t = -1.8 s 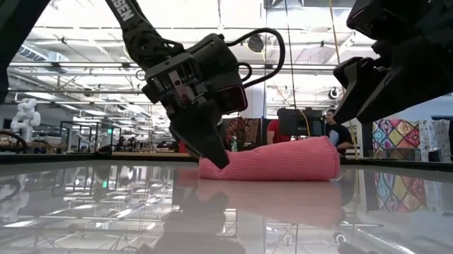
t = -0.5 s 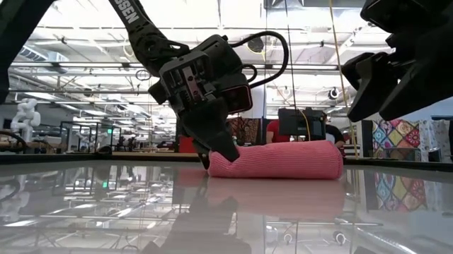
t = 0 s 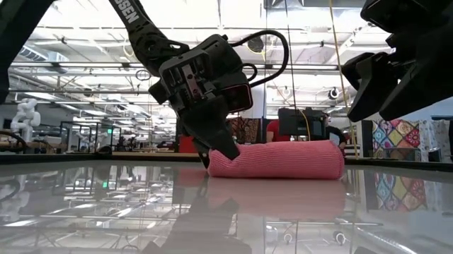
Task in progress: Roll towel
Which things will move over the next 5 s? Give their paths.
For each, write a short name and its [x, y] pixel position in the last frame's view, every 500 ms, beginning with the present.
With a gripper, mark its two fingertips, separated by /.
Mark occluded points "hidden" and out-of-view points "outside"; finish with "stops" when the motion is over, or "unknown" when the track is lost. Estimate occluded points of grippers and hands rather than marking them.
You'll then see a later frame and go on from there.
pink towel: [277, 161] [277, 160] [276, 160] [274, 159] [274, 158] [273, 158] [272, 158] [272, 158] [271, 157] [269, 158] [264, 160]
robot's left gripper: [234, 158]/[234, 157] [234, 156]/[233, 155] [232, 154]/[232, 152] [232, 151]/[232, 150] [231, 150]/[231, 148] [232, 149]/[231, 148] [231, 148]/[231, 146] [231, 145]/[230, 144] [231, 146]/[230, 144] [226, 150]/[225, 149] [221, 152]/[221, 151]
robot's right gripper: [381, 117]/[352, 119] [381, 116]/[352, 119] [381, 116]/[352, 119] [381, 116]/[352, 119] [381, 116]/[352, 119] [381, 117]/[352, 119] [381, 119]/[350, 117] [377, 112]/[349, 115] [379, 104]/[356, 117] [337, 93]/[325, 102] [321, 146]/[306, 139]

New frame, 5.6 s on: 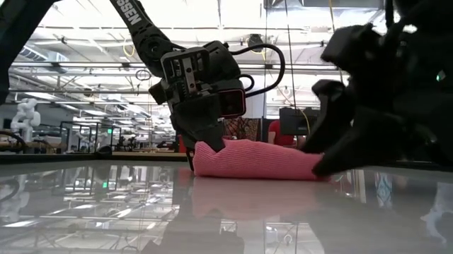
pink towel: [261, 161] [258, 160] [260, 159] [260, 158] [248, 157] [256, 160] [263, 158] [270, 156] [278, 158] [283, 160] [293, 161]
robot's left gripper: [218, 154]/[218, 153] [214, 151]/[214, 149] [206, 146]/[196, 125] [220, 91]/[200, 82] [217, 141]/[199, 148] [215, 163]/[199, 172] [209, 175]/[208, 175] [204, 146]/[202, 144] [226, 151]/[225, 148] [237, 138]/[236, 136] [237, 146]/[236, 144]
robot's right gripper: [314, 169]/[301, 154] [307, 188]/[302, 181] [316, 185]/[316, 185] [306, 170]/[306, 170] [285, 152]/[285, 153] [286, 148]/[286, 149] [309, 141]/[305, 155] [365, 120]/[339, 127] [366, 125]/[334, 124] [377, 178]/[346, 164] [354, 197]/[344, 189]

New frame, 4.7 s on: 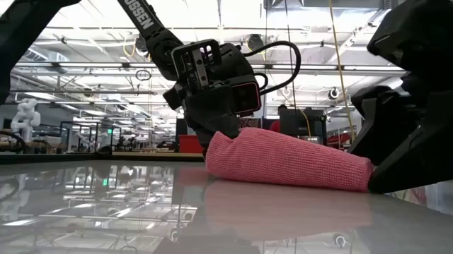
pink towel: [285, 161] [299, 161] [313, 161] [328, 162] [328, 162] [331, 163] [335, 161] [300, 153] [263, 149] [260, 155] [270, 162]
robot's left gripper: [234, 143]/[233, 140] [237, 149]/[236, 142] [247, 135]/[231, 100] [256, 126]/[227, 117] [282, 117]/[255, 124] [281, 145]/[255, 158] [264, 178]/[245, 185] [212, 175]/[211, 174] [190, 128]/[189, 126] [179, 150]/[178, 147] [203, 154]/[203, 150]
robot's right gripper: [368, 189]/[342, 174] [347, 191]/[346, 190] [389, 200]/[389, 200] [394, 188]/[394, 188] [395, 188]/[394, 188] [396, 187]/[396, 188] [395, 183]/[394, 183] [365, 151]/[364, 153] [339, 147]/[338, 149] [379, 90]/[349, 107] [369, 114]/[332, 116]

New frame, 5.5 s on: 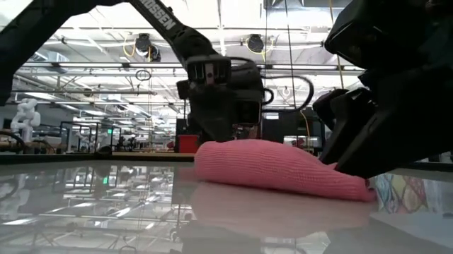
pink towel: [279, 169] [257, 164] [234, 159] [222, 156] [226, 156] [231, 155] stops
robot's left gripper: [223, 164]/[222, 141] [199, 118]/[192, 99] [208, 19]/[200, 2] [182, 2]/outside outside [165, 3]/outside [140, 26]/[137, 9] [130, 55]/[131, 39] [122, 75]/[124, 59] stops
robot's right gripper: [343, 190]/[327, 186] [274, 182]/[271, 179] [252, 177]/[249, 176] [261, 172]/[256, 169] [262, 128]/[255, 125] [291, 43]/[283, 49] outside/[333, 10] outside/[369, 7] [388, 18]/[380, 31] stops

